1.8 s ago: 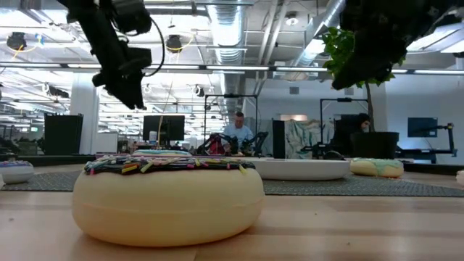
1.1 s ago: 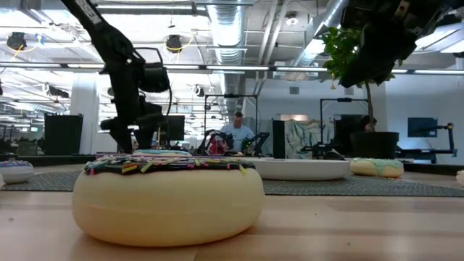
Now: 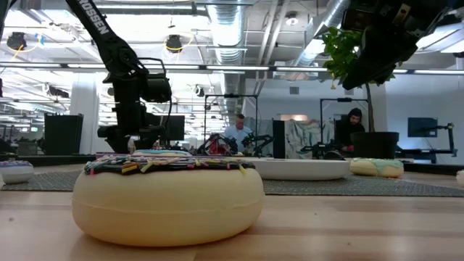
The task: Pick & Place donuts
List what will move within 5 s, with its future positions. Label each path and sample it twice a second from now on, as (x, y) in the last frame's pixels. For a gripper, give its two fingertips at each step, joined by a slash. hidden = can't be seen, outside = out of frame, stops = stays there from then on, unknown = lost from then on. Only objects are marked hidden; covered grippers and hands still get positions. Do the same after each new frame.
small pale pink donut: hidden hidden hidden (167, 128) (210, 99) (238, 117) (254, 151) (252, 161) (251, 163) hidden hidden
robot's left gripper: (127, 165)/(146, 167) (131, 167)/(144, 167) (132, 166)/(144, 166) (170, 135)/(180, 132) (219, 95)/(225, 89) (251, 119)/(259, 113) (255, 163)/(265, 164) (254, 167)/(265, 168) (253, 168)/(264, 169) (248, 165)/(263, 165) (254, 115)/(263, 111)
robot's right gripper: (345, 88)/(345, 88) (345, 88)/(345, 88) (345, 88)/(345, 88) (345, 88)/(345, 88) (341, 88)/(341, 88) (338, 85)/(338, 85) (337, 84)/(337, 84) stops

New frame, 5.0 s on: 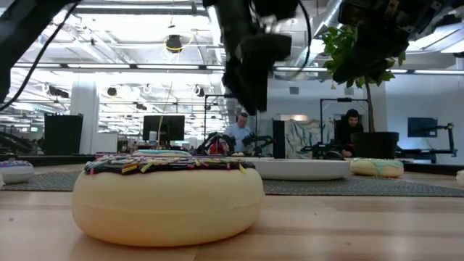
yellow donut with green icing: (376, 167) (376, 167) (376, 167) (376, 167) (376, 167) (375, 167) (371, 167) (371, 161) (372, 155) (348, 131) (289, 79)
robot's left gripper: (254, 115)/(263, 111) (231, 80)/(235, 68) (156, 56)/(150, 36) (134, 54)/(125, 34) (135, 62)/(127, 43) (136, 62)/(128, 44) (135, 62)/(127, 44) (135, 64)/(129, 45) stops
robot's right gripper: (335, 81)/(335, 81) (321, 72)/(321, 72) (291, 53)/(291, 53) (338, 94)/(346, 97) (364, 130)/(392, 134) (379, 157)/(409, 156) (369, 179)/(399, 178) (371, 177)/(391, 176) (381, 175)/(390, 174) (363, 141)/(371, 140) (291, 84)/(298, 87)

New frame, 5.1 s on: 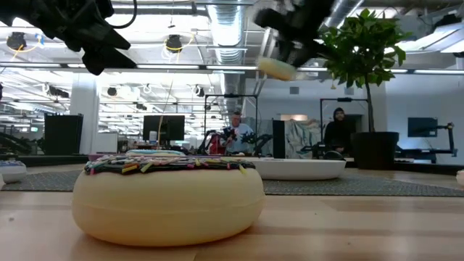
yellow donut with green icing: (277, 69) (209, 94) (184, 130) (185, 143) (188, 145) (190, 146) (191, 146) (191, 147) (191, 151) stops
robot's right gripper: (276, 78)/(282, 80) (203, 95)/(208, 97) (186, 148)/(192, 149) (192, 153)/(198, 154) (199, 155)/(205, 155) (196, 154)/(208, 155) (192, 154)/(210, 156) (193, 150)/(210, 153) (196, 140)/(211, 143) (200, 121)/(214, 124) (223, 115)/(233, 115)

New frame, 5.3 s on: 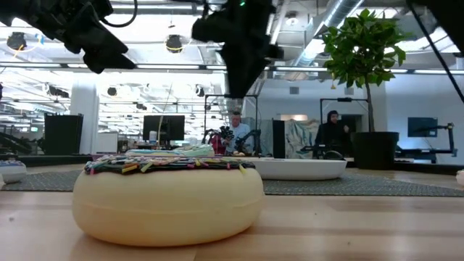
robot's left gripper: (135, 66)/(128, 51) (141, 55)/(134, 39) (155, 47)/(150, 32) (118, 73)/(121, 56) (51, 97)/(57, 84) (23, 139)/outside (8, 159)/outside (10, 172)/outside (10, 172)/outside (9, 172)/outside outside
robot's right gripper: (236, 100)/(241, 100) (287, 78)/(287, 78) (372, 72)/(372, 72) (378, 94)/(378, 94) (409, 81)/(409, 81) (409, 68)/(409, 68) stops

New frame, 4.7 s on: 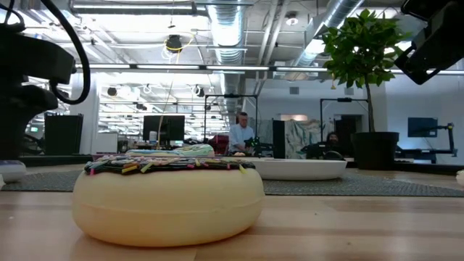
white donut with purple icing: (9, 171) (9, 170) (12, 152) (81, 101) (147, 121) (214, 141) (267, 157) (262, 159) hidden hidden hidden
robot's left gripper: (4, 173)/outside (1, 174)/outside (9, 156)/outside (89, 109)/(76, 104) (213, 75)/(215, 69) (273, 135)/(278, 136) (266, 159)/(269, 163) (260, 161)/(263, 165) (258, 160)/(261, 166) (257, 151)/(261, 156) (266, 121)/(272, 120)

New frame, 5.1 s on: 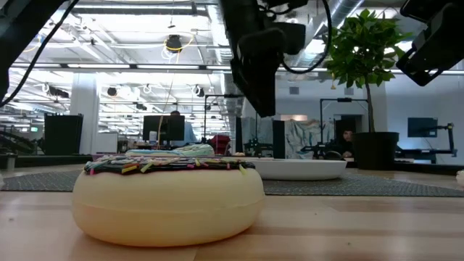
robot's left gripper: (265, 116)/(272, 114) (269, 96)/(272, 91) (260, 90)/(261, 83) (246, 89)/(244, 84) (196, 94)/(192, 88) (131, 76)/(122, 66) (127, 68)/(119, 59) (129, 70)/(123, 62) stops
robot's right gripper: (409, 70)/(409, 70) (409, 69)/(409, 69) (409, 69)/(409, 69) (403, 65)/(403, 65) (390, 65)/(390, 65) (356, 37)/(356, 37) (366, 77)/(366, 77) (438, 111)/(441, 111) (450, 112)/outside (455, 131)/outside (458, 161)/outside

